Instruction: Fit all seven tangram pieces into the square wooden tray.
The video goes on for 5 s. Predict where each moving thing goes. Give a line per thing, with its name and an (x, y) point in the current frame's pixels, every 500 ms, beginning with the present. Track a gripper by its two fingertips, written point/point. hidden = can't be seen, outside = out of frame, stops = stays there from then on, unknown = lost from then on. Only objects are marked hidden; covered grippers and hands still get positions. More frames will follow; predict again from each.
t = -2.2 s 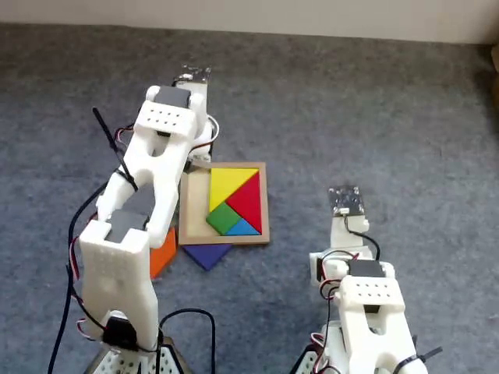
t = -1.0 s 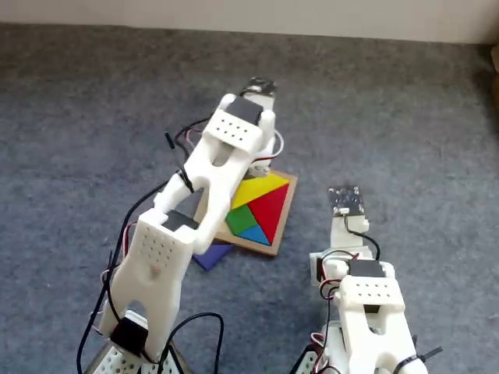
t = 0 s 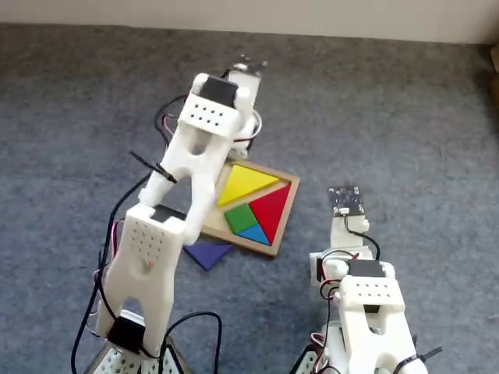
square wooden tray: (246, 205) (258, 208) (269, 211) (272, 211) (273, 211) (274, 211) (277, 213) (279, 216) stops
large yellow triangle: (243, 182) (264, 190) (285, 197) (287, 198) (285, 196) (282, 195) (287, 198) (292, 201) stops
large red triangle: (270, 210) (281, 217) (292, 224) (294, 225) (294, 225) (294, 225) (297, 227) (300, 228) stops
green square: (241, 219) (251, 221) (261, 223) (263, 223) (263, 223) (263, 223) (266, 225) (269, 227) stops
small light blue triangle: (255, 235) (263, 238) (271, 242) (272, 243) (272, 243) (272, 243) (275, 245) (277, 248) stops
left gripper: (232, 163)/(225, 161) (255, 179)/(248, 176) (278, 196)/(271, 192) (277, 196)/(270, 192) (269, 191)/(262, 188) (261, 186)/(254, 183) (275, 189)/(267, 186) (288, 193)/(280, 189) (228, 195)/(218, 191) (151, 229)/(142, 228) (131, 245)/(122, 245)
right gripper: (325, 279)/(338, 278) (325, 279)/(338, 278) (325, 279)/(338, 278) (331, 278)/(344, 278) (339, 276)/(352, 279) (347, 275)/(359, 279) (352, 274)/(364, 279) (357, 274)/(369, 280) (363, 256)/(377, 260) (316, 234)/(331, 230) (292, 216)/(305, 210)

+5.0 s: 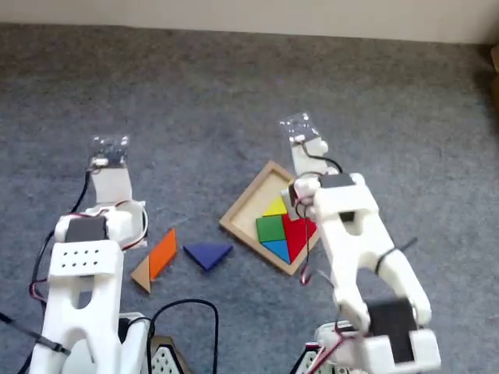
square wooden tray: (280, 217) (280, 217) (280, 217) (280, 217) (280, 217) (279, 215) (278, 211) (277, 206) (279, 197) stops
large yellow triangle: (294, 202) (274, 191) (274, 192) (276, 192) (277, 192) (280, 191) (285, 189) (290, 186) (306, 168) (301, 170) (294, 170)
large red triangle: (301, 229) (301, 229) (301, 229) (301, 229) (301, 229) (299, 228) (296, 227) (292, 225) (287, 216) stops
green square: (271, 228) (271, 228) (271, 228) (271, 228) (270, 228) (268, 226) (265, 221) (263, 216) (262, 199) stops
small light blue triangle: (278, 249) (278, 249) (278, 249) (278, 249) (278, 249) (275, 246) (270, 241) (264, 236) (257, 219) stops
left gripper: (131, 245)/(122, 245) (125, 252)/(116, 253) stops
right gripper: (292, 216)/(305, 210) (267, 198)/(278, 192) (264, 210)/(275, 203) (258, 223)/(269, 213) (256, 221)/(266, 212) (257, 213)/(267, 204) (264, 194)/(274, 186) (271, 175)/(281, 168) (311, 159)/(322, 154) (326, 160)/(338, 155) (312, 144)/(326, 140)

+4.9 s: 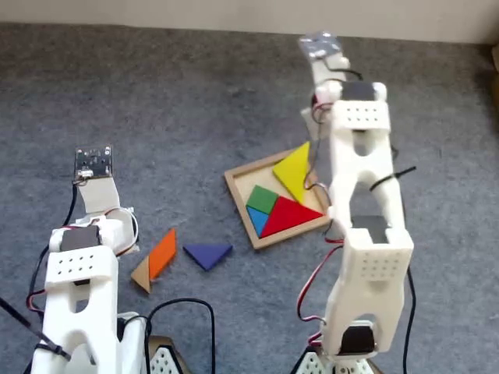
large yellow triangle: (294, 170) (296, 171) (303, 175) (328, 189) (338, 197) (338, 198) (335, 198) (331, 199) (325, 199) (315, 199) (307, 195)
right gripper: (313, 142)/(327, 138) (309, 151)/(321, 147) (308, 162)/(320, 157) (316, 168)/(328, 164) (343, 170)/(354, 168) (353, 184)/(366, 181) (327, 186)/(340, 183) (317, 185)/(331, 183) (314, 196)/(328, 193) (305, 210)/(319, 206) (297, 205)/(310, 200)

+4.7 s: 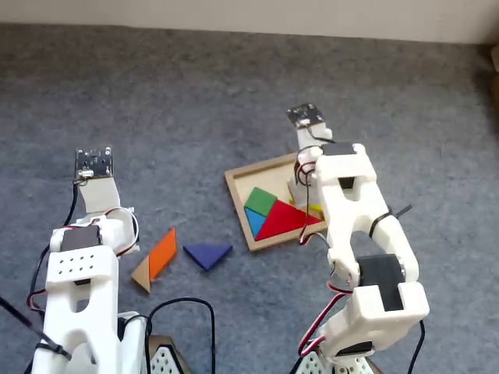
square wooden tray: (279, 199) (279, 199) (279, 199) (279, 199) (279, 199) (279, 199) (279, 202) (278, 213) (276, 224) stops
large yellow triangle: (310, 196) (305, 194) (301, 193) (301, 193) (301, 193) (301, 193) (301, 196) (302, 210) (302, 225) stops
large red triangle: (285, 221) (285, 221) (285, 221) (285, 221) (285, 221) (285, 221) (284, 223) (281, 235) (276, 246) stops
green square: (260, 202) (260, 202) (260, 202) (260, 201) (260, 201) (260, 201) (260, 203) (259, 212) (258, 220) stops
small light blue triangle: (255, 221) (255, 221) (255, 221) (255, 221) (255, 221) (255, 221) (254, 222) (251, 231) (246, 238) stops
left gripper: (125, 252)/(116, 253) (125, 252)/(116, 253) (125, 252)/(116, 253) (125, 252)/(116, 253) (125, 252)/(116, 253) (125, 252)/(116, 253) (125, 252)/(116, 253) (125, 252)/(116, 253) (125, 252)/(116, 253) (132, 242)/(115, 239) (155, 247)/(132, 239)
right gripper: (299, 206)/(313, 202) (295, 204)/(308, 199) (302, 200)/(315, 197) (311, 203)/(324, 200) (320, 207)/(333, 203) (302, 189)/(316, 187) (283, 174)/(297, 173) (289, 189)/(302, 189) (294, 191)/(306, 192) (330, 194)/(344, 196) (341, 248)/(355, 251)

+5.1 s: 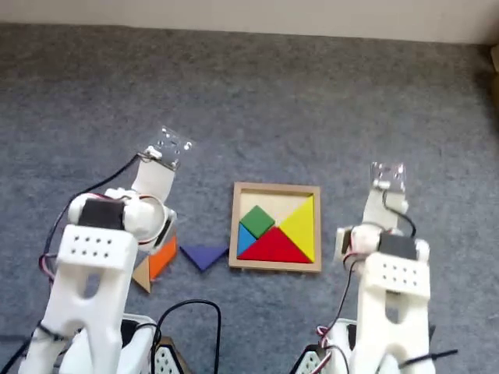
orange parallelogram: (162, 254) (160, 254) (154, 245) (149, 235) (145, 229) (141, 222) (143, 216) (171, 203) (211, 189) (245, 178) (255, 175)
left gripper: (160, 249)/(136, 240) (168, 262)/(145, 248) (165, 251)/(146, 237) (162, 240)/(143, 225) (160, 236)/(139, 219) (159, 233)/(135, 213) (155, 227)/(137, 209) (179, 211)/(163, 198) (220, 190)/(202, 189) (253, 173)/(236, 184) (262, 171)/(247, 181)
right gripper: (342, 261)/(356, 264) (345, 273)/(359, 276) (347, 280)/(360, 284) stops

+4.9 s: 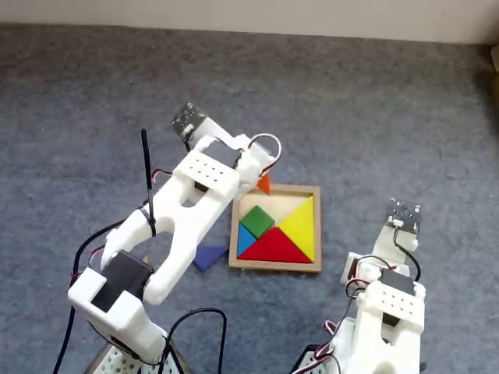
orange parallelogram: (257, 175) (251, 176) (253, 186) (258, 190) (266, 192) (274, 194) (280, 196) (283, 199) stops
left gripper: (263, 169)/(248, 182) (261, 178)/(242, 178) (260, 192)/(244, 181) (264, 199)/(251, 183) (272, 202)/(260, 185) (280, 205)/(269, 187) (286, 207)/(274, 189) (289, 210)/(277, 191) (287, 201)/(276, 185) (278, 177)/(268, 167) (272, 193)/(265, 187)

